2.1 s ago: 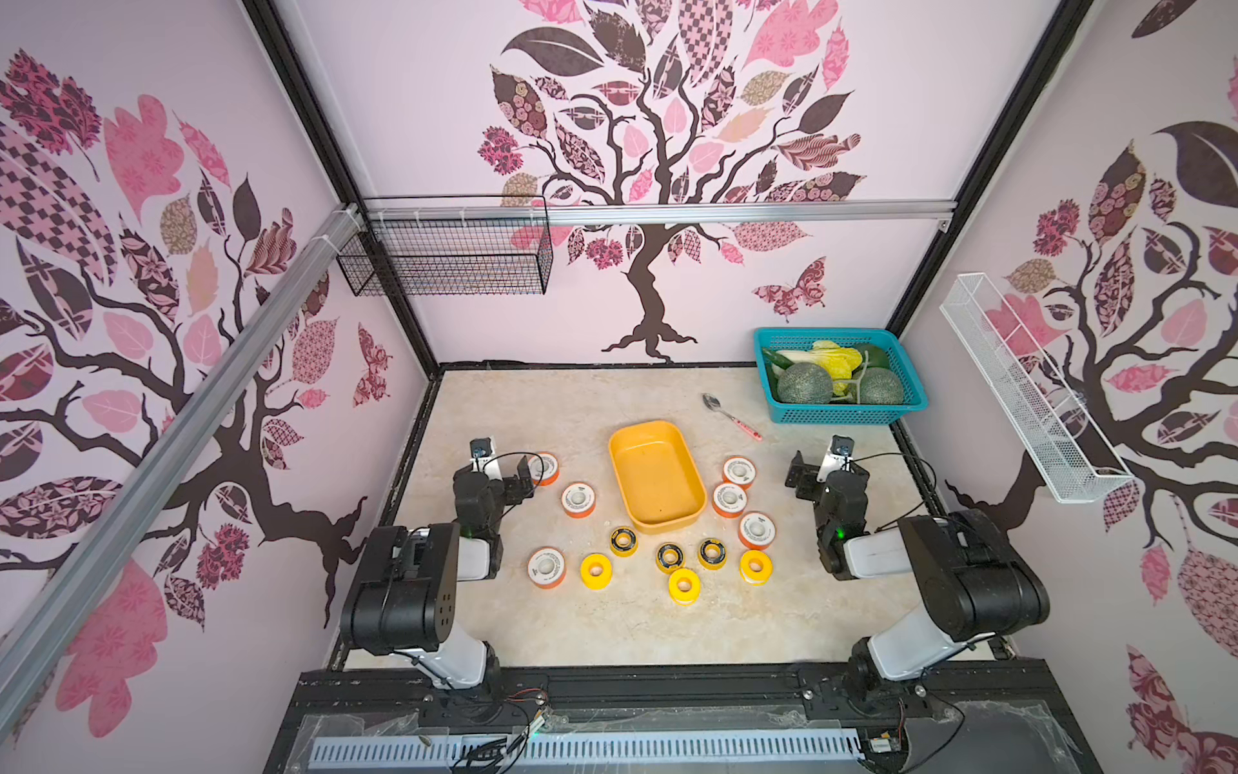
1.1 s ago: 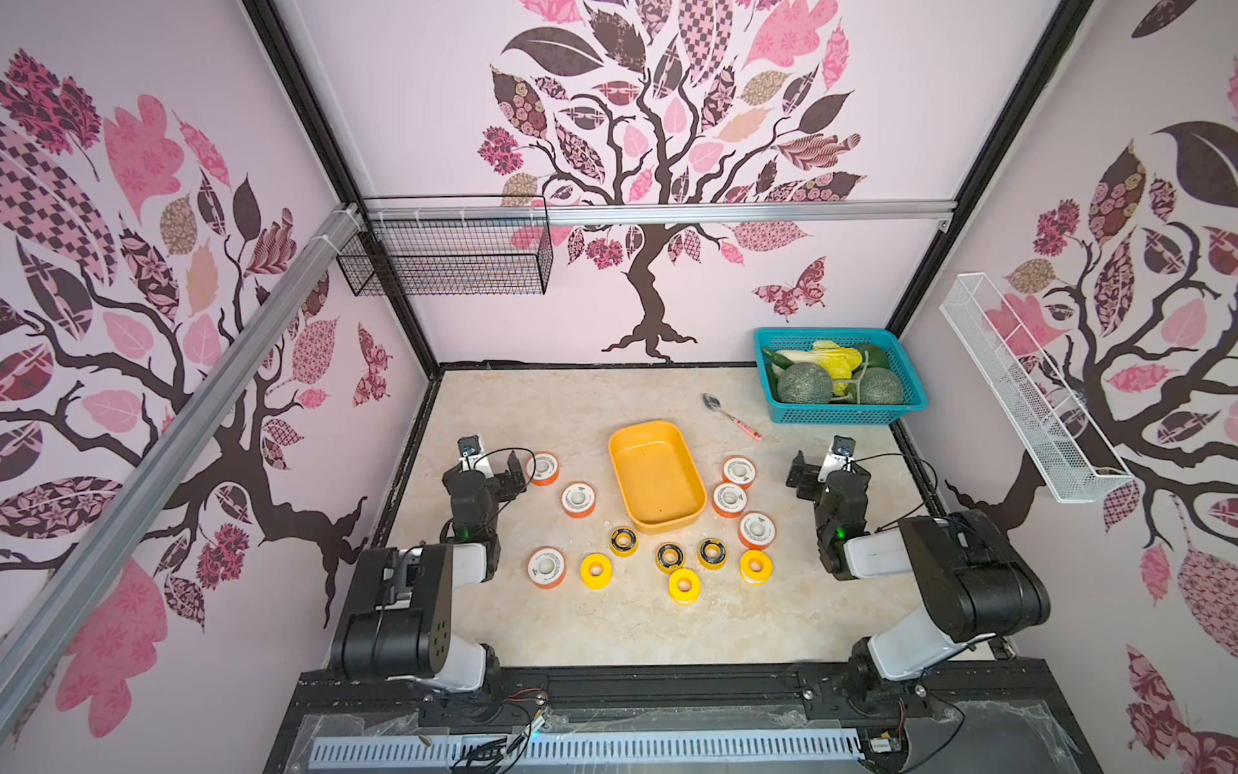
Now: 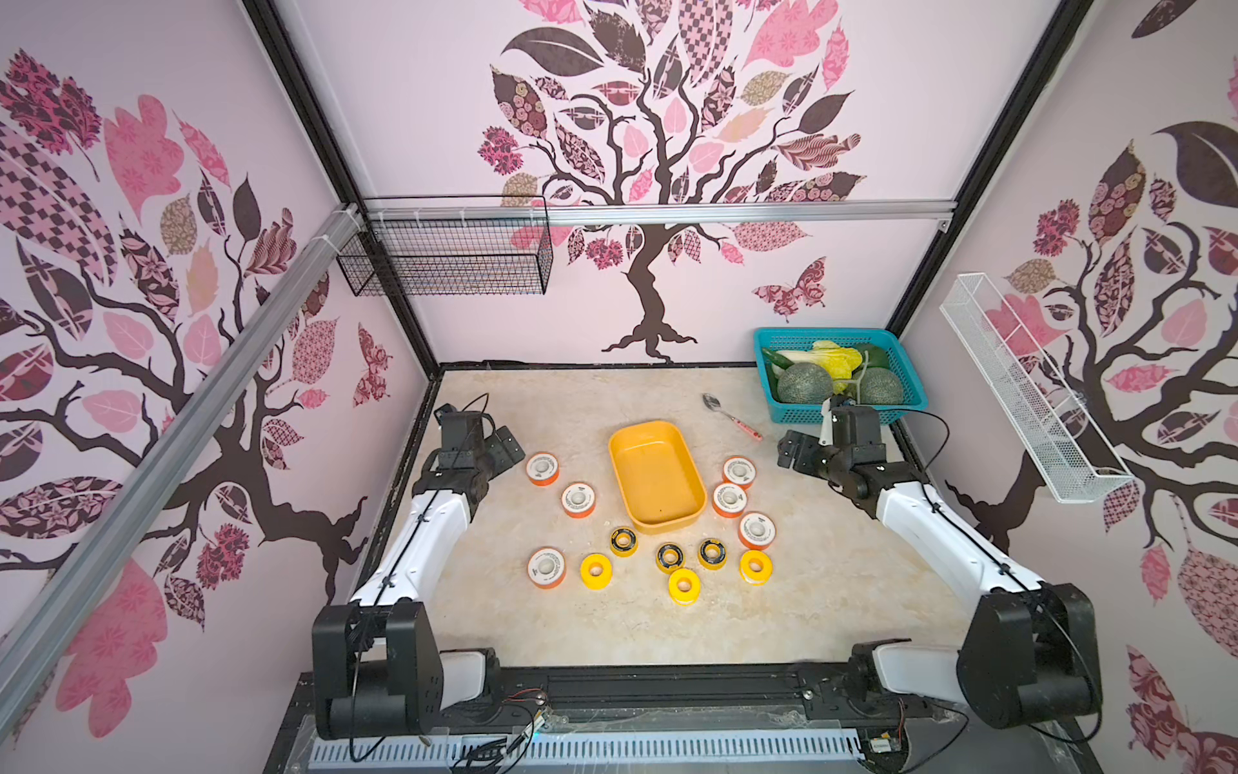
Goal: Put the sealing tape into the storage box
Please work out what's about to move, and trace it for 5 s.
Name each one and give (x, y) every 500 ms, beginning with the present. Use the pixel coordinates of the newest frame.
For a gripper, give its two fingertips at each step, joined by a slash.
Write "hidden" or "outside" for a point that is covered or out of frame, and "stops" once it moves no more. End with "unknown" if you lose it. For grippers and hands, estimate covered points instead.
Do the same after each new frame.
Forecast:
orange and white tape roll: (544, 468) (544, 468) (544, 468) (544, 468) (542, 468) (542, 462) (573, 445) (602, 435) (617, 434) (626, 439) (637, 447)
robot's left gripper: (470, 465)/(511, 440) (505, 461)/(546, 446) (514, 467)/(556, 458) (522, 469)/(562, 463) (526, 470)/(556, 466) (524, 467)/(555, 465) (555, 440)/(587, 443) (590, 425)/(622, 430) (601, 433)/(632, 437) (610, 438)/(641, 442) (626, 444)/(656, 450)
robot's right gripper: (780, 444)/(824, 457) (757, 461)/(800, 471) (757, 466)/(800, 476) (757, 467)/(799, 478) (757, 468)/(799, 479) (756, 468)/(799, 479) (748, 475)/(789, 486) (731, 473)/(745, 476) (705, 482)/(717, 484) (698, 492)/(703, 492) (695, 495)/(699, 496)

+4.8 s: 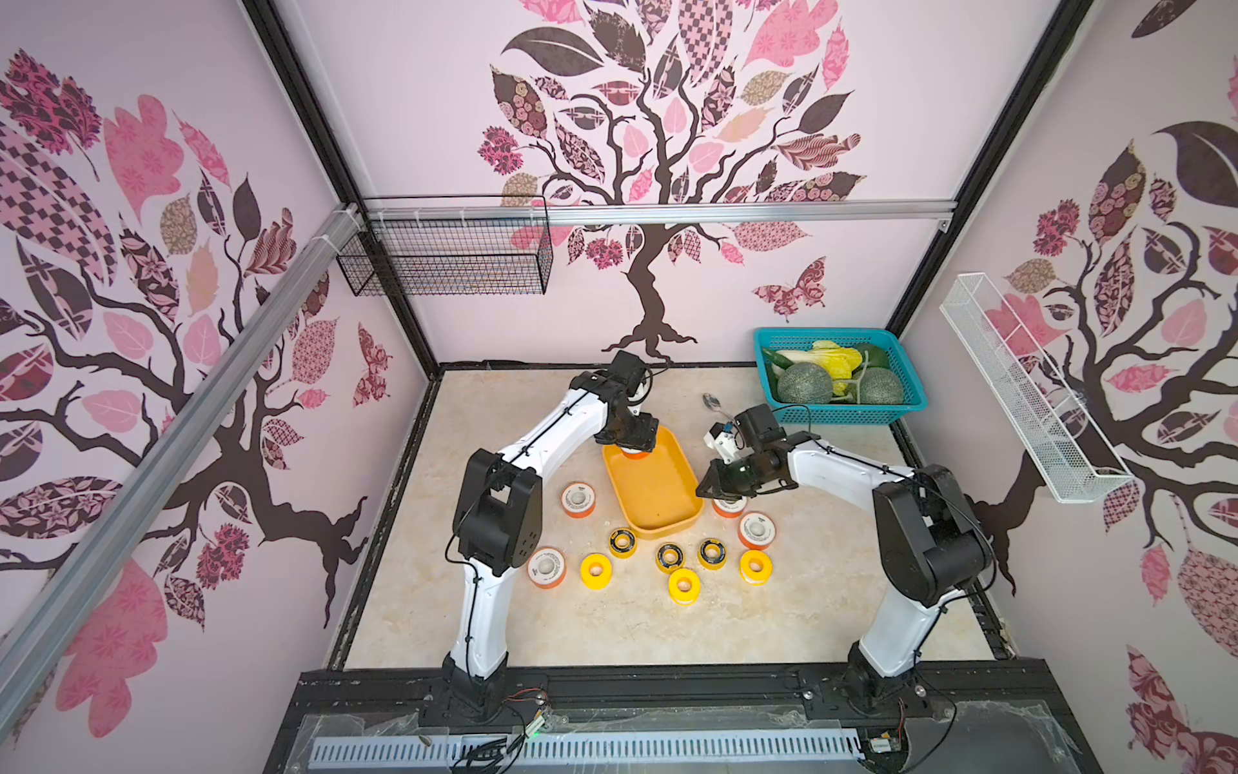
orange and white tape roll: (632, 441) (644, 452) (650, 449) (649, 452) (644, 458) (641, 462) (640, 462) (640, 462) (646, 460) stops
robot's left gripper: (620, 439)/(650, 444) (629, 452)/(659, 458) (634, 443)/(663, 448) (635, 446)/(664, 451) (629, 449)/(662, 456) (625, 448)/(654, 454) (631, 454)/(635, 455) (639, 454)/(640, 455) (646, 451)/(646, 451) stops

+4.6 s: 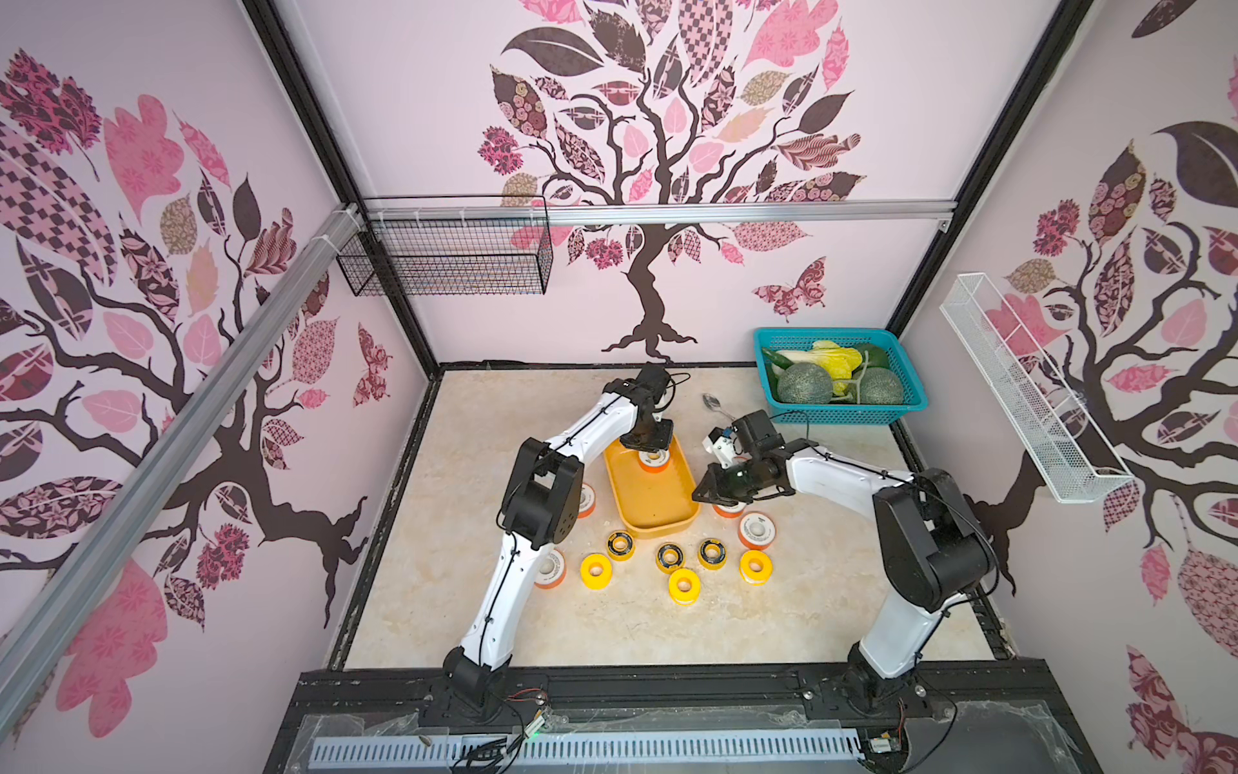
robot's left gripper: (654, 446)/(655, 446) (650, 443)/(662, 445) (635, 414)/(665, 417) (567, 427)/(613, 428) (529, 450)/(579, 455) stops
robot's right gripper: (692, 499)/(696, 499) (690, 500)/(698, 502) (694, 486)/(711, 488) (718, 472)/(741, 474) (729, 460)/(762, 460) (726, 463)/(761, 461) stops

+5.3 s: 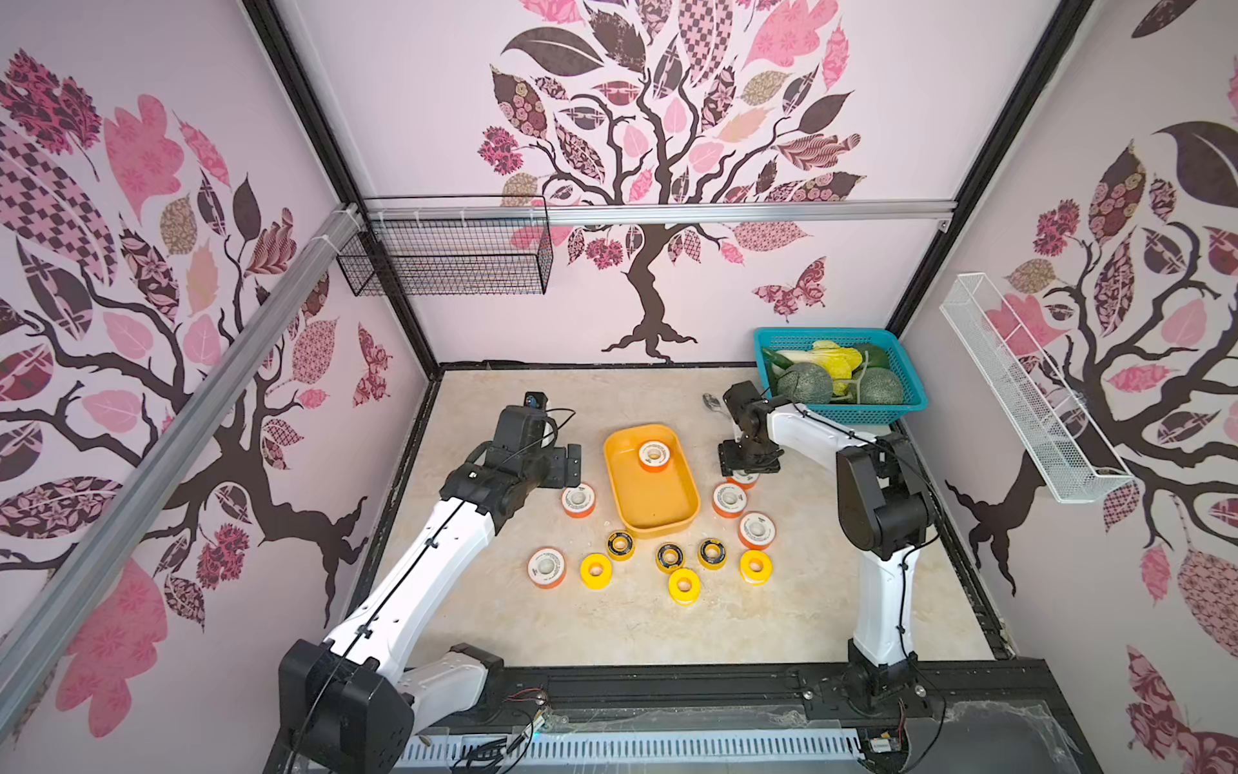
orange and white tape roll: (743, 472) (735, 459) (700, 453) (673, 451) (667, 462) (665, 472) (665, 476) (663, 479) stops
robot's left gripper: (528, 453)/(578, 456) (539, 460)/(587, 462) (584, 477)/(608, 472) (600, 486)/(615, 482) stops
robot's right gripper: (726, 472)/(758, 470) (718, 456)/(749, 455) (685, 452)/(715, 447) (657, 455)/(685, 446) (651, 467)/(679, 457) (650, 475)/(677, 462) stops

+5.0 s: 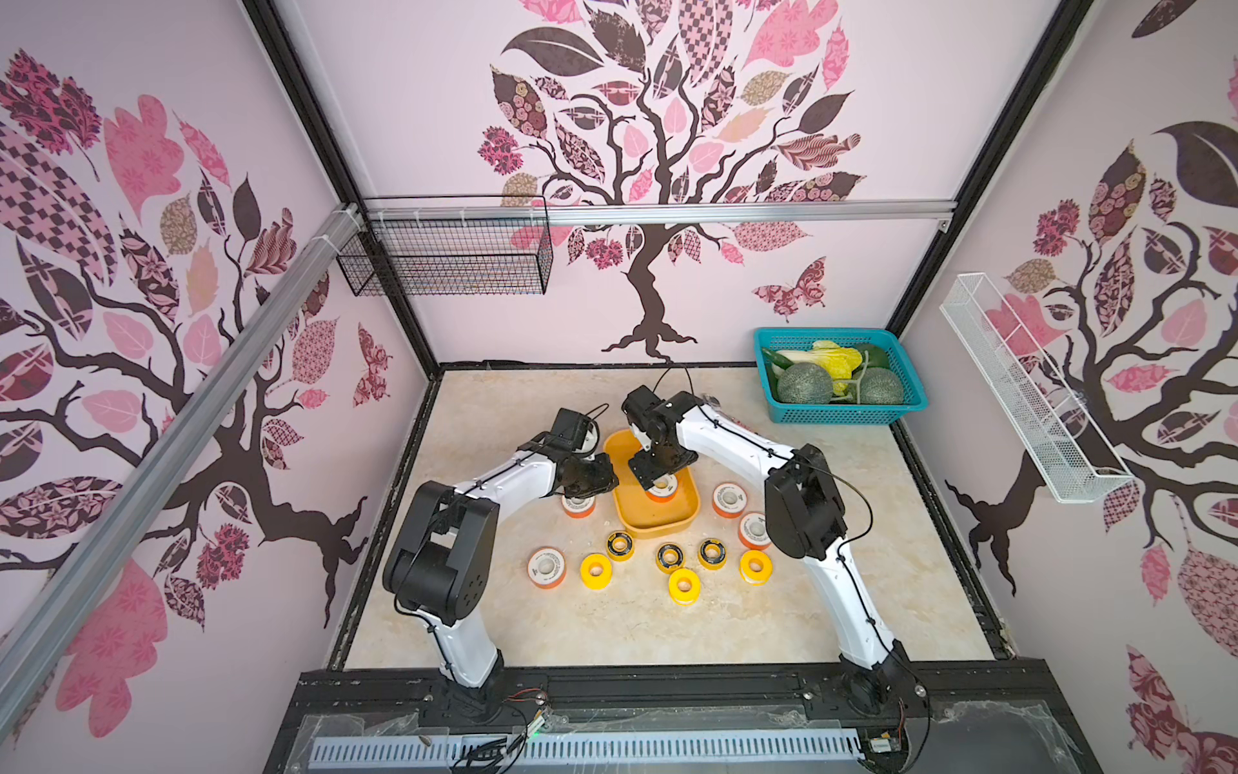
robot's left gripper: (608, 485)/(617, 482) (608, 484)/(617, 482) (608, 484)/(617, 482) (601, 477)/(626, 470) (572, 460)/(611, 454) (544, 489)/(590, 482) (549, 498)/(594, 493) (554, 497)/(598, 495) (560, 500)/(599, 499) (562, 497)/(594, 496) (552, 478)/(585, 478)
robot's right gripper: (646, 482)/(677, 463) (647, 483)/(677, 462) (647, 479)/(678, 458) (651, 458)/(686, 446) (688, 461)/(722, 461) (717, 461)/(751, 466) stops

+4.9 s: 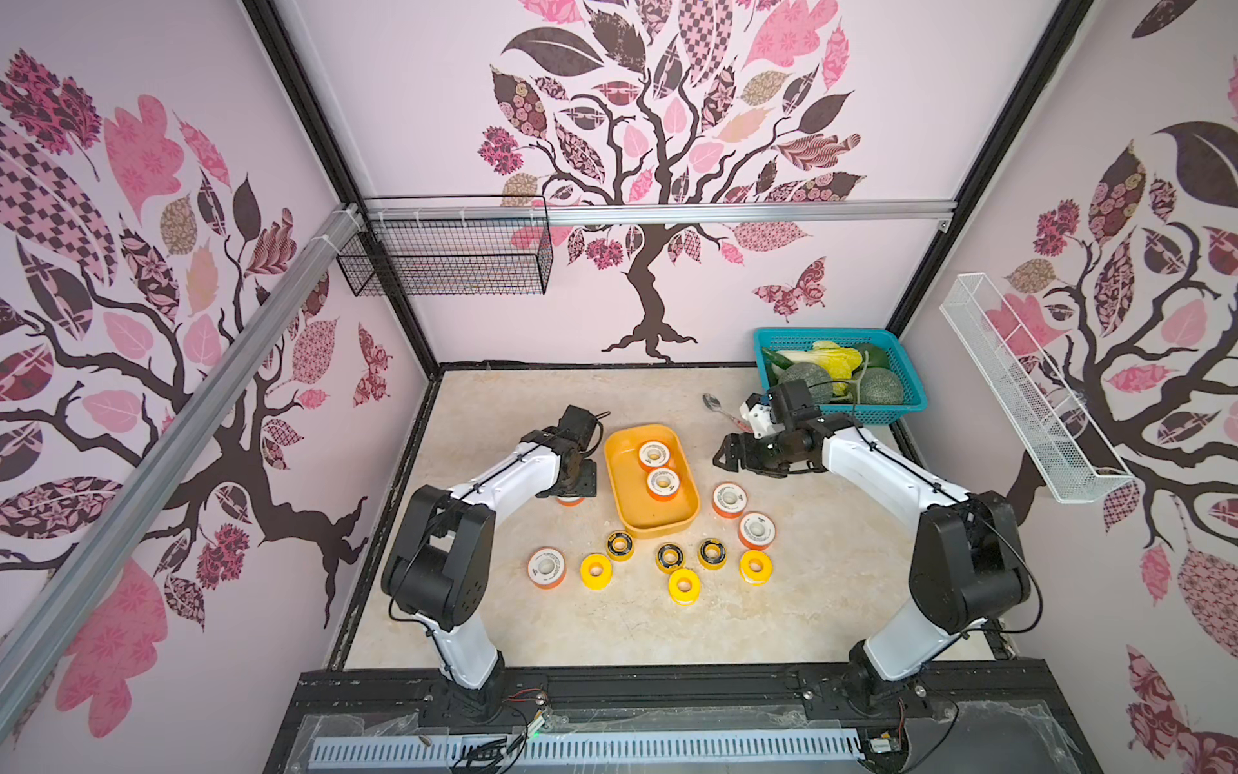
orange and white tape roll: (571, 490) (603, 486) (633, 485) (640, 493) (640, 501) (644, 506) (648, 509) stops
robot's left gripper: (553, 486)/(586, 486) (585, 461)/(619, 465) (621, 476)/(653, 485) (625, 484)/(656, 495) (625, 491)/(655, 504) (628, 498)/(657, 511) (636, 500)/(665, 512) (636, 496)/(674, 509) (633, 480)/(666, 492) (646, 506)/(647, 506) (651, 514)/(651, 514)
robot's right gripper: (714, 461)/(747, 466) (713, 462)/(745, 467) (708, 472)/(733, 476) (707, 479)/(726, 483) (697, 484)/(716, 487) (692, 485)/(710, 487) stops

